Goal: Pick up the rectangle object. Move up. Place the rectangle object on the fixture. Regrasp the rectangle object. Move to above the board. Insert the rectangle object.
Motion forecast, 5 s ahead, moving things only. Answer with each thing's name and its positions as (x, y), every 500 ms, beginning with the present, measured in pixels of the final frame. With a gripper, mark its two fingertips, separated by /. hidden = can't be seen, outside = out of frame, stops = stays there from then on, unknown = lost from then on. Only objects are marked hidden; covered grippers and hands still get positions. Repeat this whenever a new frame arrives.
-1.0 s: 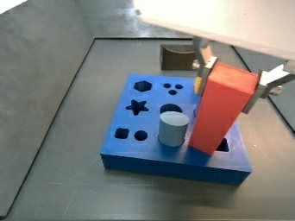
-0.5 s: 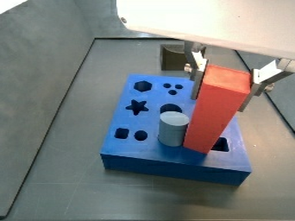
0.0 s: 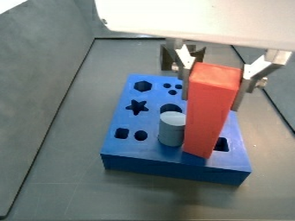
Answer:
red rectangular block: (210, 109) (222, 111) (234, 110) (243, 109) (242, 106) (234, 104) (231, 109) (227, 113) (227, 116) (227, 117) (227, 119)
blue board with holes: (176, 128) (176, 128) (176, 128) (176, 128) (176, 128) (176, 128) (173, 129) (170, 130) stops
grey-blue cylinder: (173, 129) (173, 129) (173, 129) (173, 129) (173, 129) (173, 129) (169, 129) (166, 130) stops
purple block: hidden (211, 105) (211, 105) (211, 105) (211, 105) (211, 105) (208, 106) (206, 108) stops
gripper: (230, 103)/(194, 96) (239, 107)/(204, 100) (253, 106)/(218, 97) (266, 105)/(231, 95) (261, 89)/(229, 82) (254, 98)/(221, 90) (254, 95)/(221, 92) (244, 108)/(211, 105) (239, 114)/(207, 111) (239, 114)/(208, 111) (242, 113)/(211, 111)

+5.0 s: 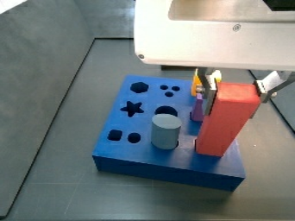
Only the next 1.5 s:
red rectangular block: (227, 119) (228, 121) (230, 124) (231, 126)
blue board with holes: (170, 131) (173, 132) (176, 132) (178, 133)
grey-blue cylinder: (166, 131) (169, 133) (173, 134) (176, 135)
purple block: (206, 108) (209, 109) (212, 109) (215, 110)
gripper: (242, 113)/(211, 111) (244, 114)/(213, 112) (243, 119)/(214, 117) (245, 123)/(217, 121)

